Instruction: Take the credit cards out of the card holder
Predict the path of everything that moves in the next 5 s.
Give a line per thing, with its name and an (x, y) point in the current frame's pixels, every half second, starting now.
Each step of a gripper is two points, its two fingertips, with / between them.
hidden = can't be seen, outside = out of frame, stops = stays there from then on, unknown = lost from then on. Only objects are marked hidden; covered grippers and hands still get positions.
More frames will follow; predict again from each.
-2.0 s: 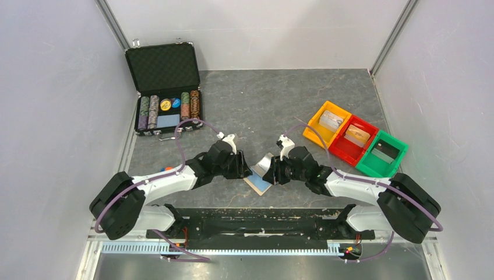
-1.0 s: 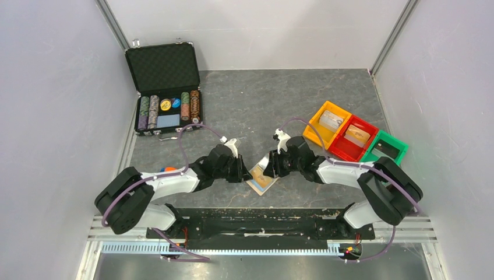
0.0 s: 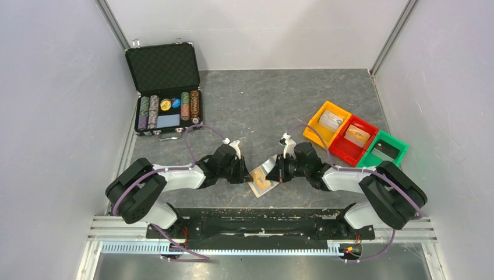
orange credit card: (262, 179) (265, 176) (268, 174) (271, 173) (275, 162) (272, 154) (267, 163) (264, 171) (264, 172) (262, 169) (260, 158)
robot's left gripper: (251, 179)/(252, 179) (252, 178)/(253, 178) (253, 178)/(254, 178) (253, 178)/(254, 177) (252, 177)/(255, 177) (250, 154)/(262, 154) (245, 153)/(258, 156) (252, 161)/(262, 164) (261, 167)/(261, 167) (257, 162)/(257, 162) (255, 153)/(255, 153)
robot's right gripper: (266, 177)/(266, 177) (272, 174)/(272, 174) (274, 173)/(274, 173) (274, 174)/(275, 174) (280, 161)/(280, 161) (280, 151)/(280, 151) (274, 162)/(274, 162) (271, 167)/(271, 167) (271, 168)/(271, 168) (272, 162)/(276, 158) (274, 167)/(275, 165)

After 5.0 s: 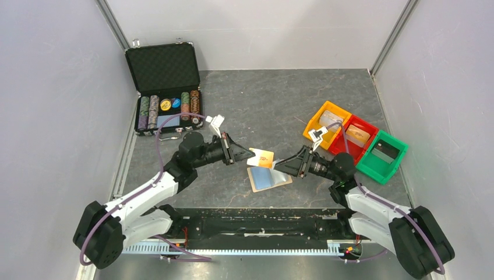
orange credit card: (260, 158) (260, 155) (262, 155) (290, 143) (317, 131) (347, 133) (356, 130) stops
robot's left gripper: (255, 153)/(255, 153) (254, 151)/(254, 151) (254, 152)/(254, 152) (247, 155)/(256, 152) (225, 150)/(241, 153) (215, 157)/(232, 162) stops
robot's right gripper: (274, 166)/(275, 165) (270, 166)/(270, 165) (268, 160)/(268, 160) (279, 146)/(279, 146) (313, 134)/(313, 134) (350, 133)/(350, 133) (360, 135)/(360, 135) (359, 136)/(359, 136) (358, 135)/(358, 135) (361, 133)/(361, 133) (366, 131)/(369, 134)

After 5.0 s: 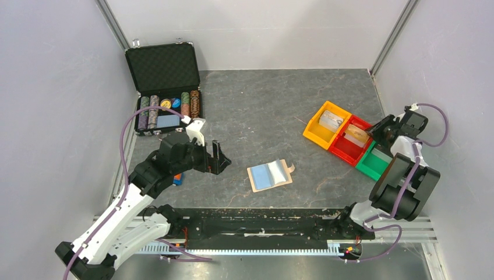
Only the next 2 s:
robot's right gripper: (367, 130)/(370, 133) (357, 119)/(363, 123) (320, 132)/(328, 134) (299, 143)/(319, 137) (308, 147)/(329, 143)

